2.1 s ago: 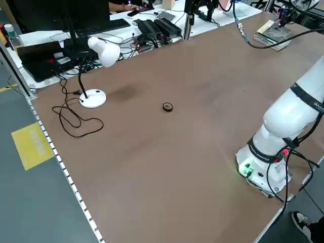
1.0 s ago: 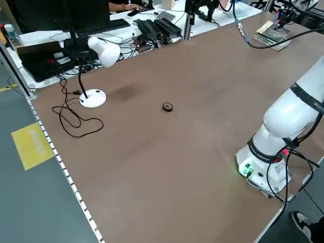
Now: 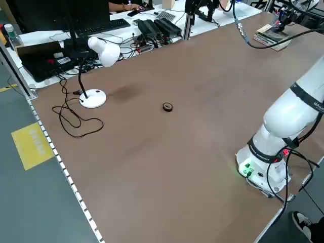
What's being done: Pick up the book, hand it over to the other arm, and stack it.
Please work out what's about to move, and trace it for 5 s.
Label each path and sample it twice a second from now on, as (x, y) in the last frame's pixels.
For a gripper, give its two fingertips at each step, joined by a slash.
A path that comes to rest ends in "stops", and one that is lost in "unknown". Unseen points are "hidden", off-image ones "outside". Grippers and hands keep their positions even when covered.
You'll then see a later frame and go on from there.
left gripper: (192, 25)/(209, 21) (192, 25)/(209, 21) (192, 25)/(209, 21) (192, 25)/(209, 21) (192, 25)/(209, 21) (192, 25)/(209, 21) (192, 25)/(209, 21) (192, 25)/(209, 21) (191, 22)/(208, 19) (190, 19)/(207, 17) (189, 17)/(206, 15)
right gripper: (274, 29)/(276, 32) (272, 27)/(278, 32) (271, 25)/(279, 32) (271, 20)/(281, 30) (271, 14)/(284, 27) (273, 9)/(285, 22) (274, 4)/(287, 17) (275, 2)/(288, 14) outside outside outside

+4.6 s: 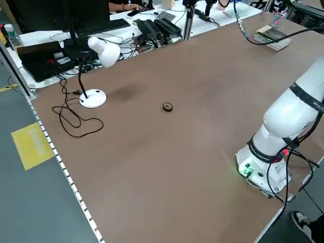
left gripper: (190, 18)/(207, 16) (188, 16)/(206, 14) (187, 14)/(205, 12) (186, 14)/(204, 13) (185, 15)/(203, 13) stops

